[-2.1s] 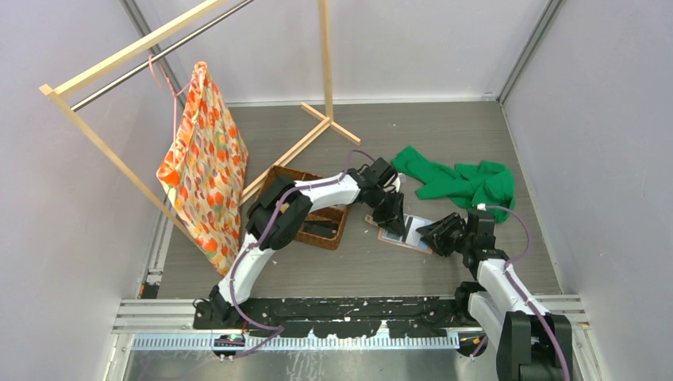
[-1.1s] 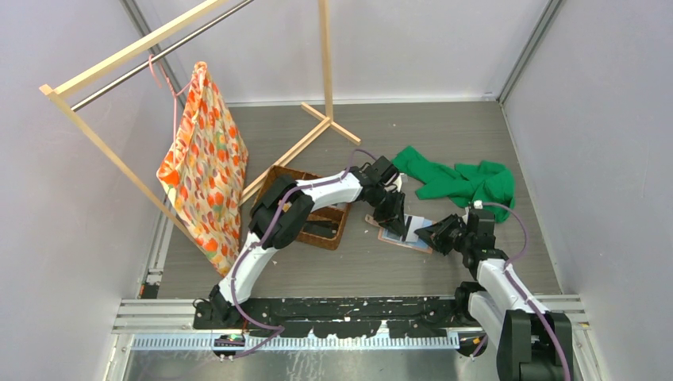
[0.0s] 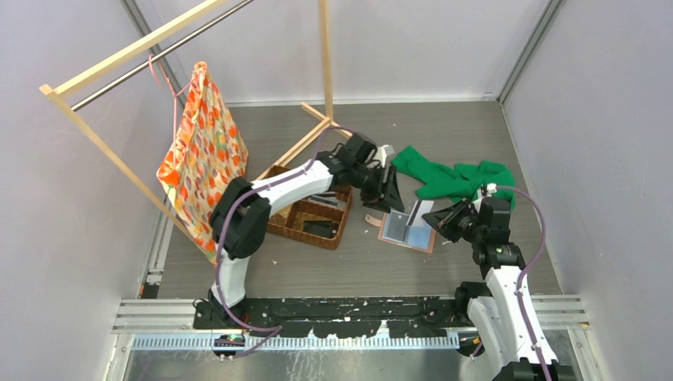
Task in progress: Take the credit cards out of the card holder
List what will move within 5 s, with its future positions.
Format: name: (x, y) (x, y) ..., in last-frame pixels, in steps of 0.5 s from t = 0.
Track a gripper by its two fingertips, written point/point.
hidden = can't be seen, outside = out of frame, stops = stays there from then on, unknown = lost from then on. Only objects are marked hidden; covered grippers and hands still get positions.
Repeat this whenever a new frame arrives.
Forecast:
white card with black stripe: (420, 213) (406, 199) (404, 198) (368, 188) (329, 178) hidden hidden hidden hidden hidden (329, 204)
robot's left gripper: (390, 211)/(403, 209) (393, 205)/(402, 194) (403, 196)/(404, 195) (390, 185)/(391, 185) (314, 175)/(314, 176) (311, 182)/(311, 183) (321, 189)/(321, 190) (325, 196)/(325, 197) (321, 198)/(321, 202) (324, 186)/(325, 190) (365, 163)/(371, 167)
robot's right gripper: (424, 216)/(424, 216) (412, 203)/(412, 203) (410, 202)/(410, 202) (408, 199)/(414, 215) (408, 203)/(416, 220) stops

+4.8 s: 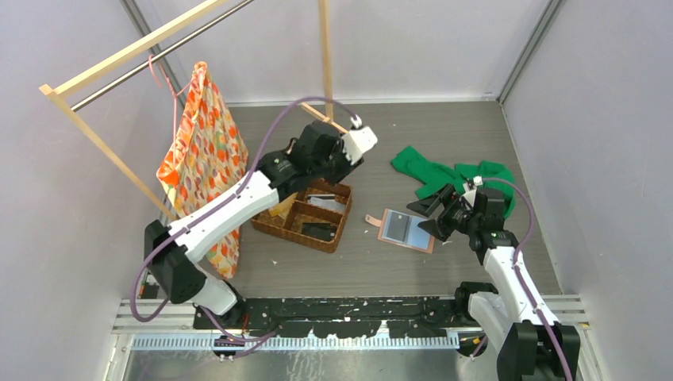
robot's left gripper: (343, 162)/(349, 171) (383, 210)/(388, 210) (389, 225)/(398, 225) (387, 226)/(397, 226) (392, 227)/(400, 227) (395, 226)/(403, 227) (397, 226)/(405, 226) (410, 226)/(418, 226) (427, 225)/(434, 225) (393, 219)/(403, 219) (394, 227)/(404, 226)
robot's right gripper: (409, 206)/(418, 223) (415, 218)/(420, 226) (429, 222)/(436, 230) (429, 223)/(438, 232) (428, 230)/(437, 239) stops

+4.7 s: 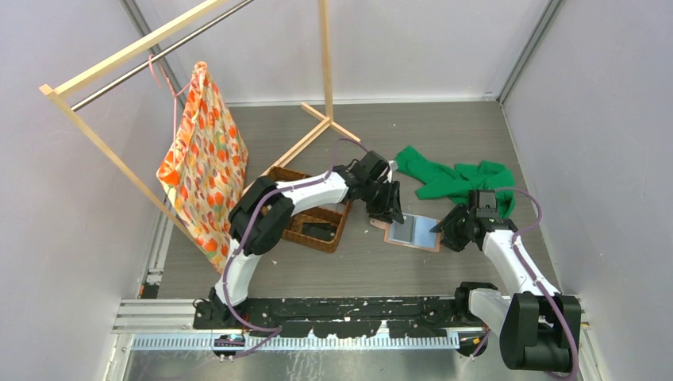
robot's left gripper: (393, 222)/(403, 221) (394, 229)/(403, 228) (394, 230)/(404, 229) (400, 227)/(409, 225) (393, 227)/(403, 227) (397, 230)/(407, 230) (409, 229)/(418, 229) (432, 228)/(440, 227) (409, 224)/(418, 223) (400, 225)/(409, 224) (400, 225)/(409, 224)
robot's right gripper: (432, 230)/(441, 240) (432, 229)/(441, 239) (432, 229)/(441, 239) (432, 231)/(440, 241) (432, 231)/(440, 241) (432, 231)/(440, 241) (432, 231)/(440, 241) (448, 231)/(457, 243) (444, 228)/(453, 241) (438, 221)/(448, 236) (435, 223)/(445, 238)

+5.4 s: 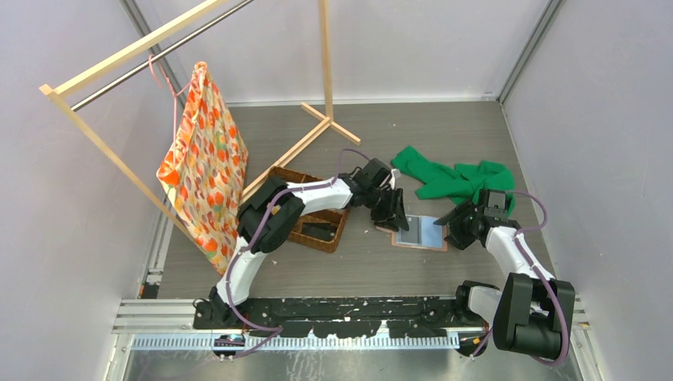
dark grey card: (410, 231) (411, 230) (414, 229) (423, 231) (432, 234) stops
robot's left gripper: (399, 230)/(408, 228) (401, 229)/(410, 228) (416, 226)/(424, 224) (427, 229)/(435, 227) (427, 230)/(435, 228) (423, 230)/(431, 228) stops
robot's right gripper: (435, 223)/(445, 237) (435, 223)/(445, 237) (435, 223)/(445, 237) (436, 223)/(445, 238) (452, 228)/(460, 244) (444, 224)/(447, 230) (442, 229)/(447, 237) stops

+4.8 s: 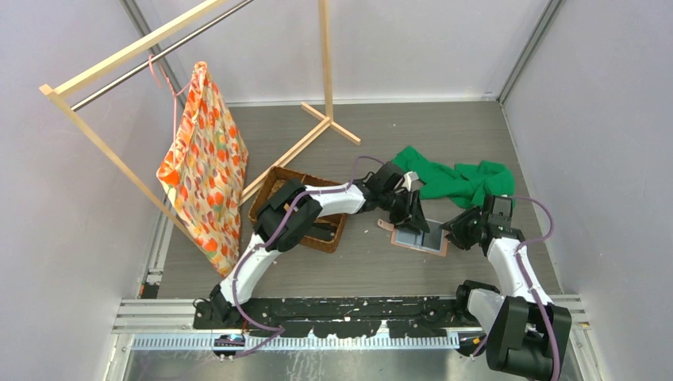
robot's left gripper: (421, 233)/(429, 230) (420, 234)/(428, 231) (420, 234)/(428, 231) (420, 234)/(428, 231) (421, 233)/(425, 232) (421, 233)/(423, 232) (420, 232)/(420, 232) (415, 231)/(415, 231) stops
robot's right gripper: (442, 226)/(447, 235) (439, 228)/(444, 237) (439, 227)/(444, 235) (436, 226)/(440, 235) (435, 225)/(439, 234) (435, 225)/(439, 233) (435, 225)/(439, 233) (434, 226)/(438, 234) (433, 221)/(437, 230) (428, 224)/(432, 233) (427, 222)/(431, 230)

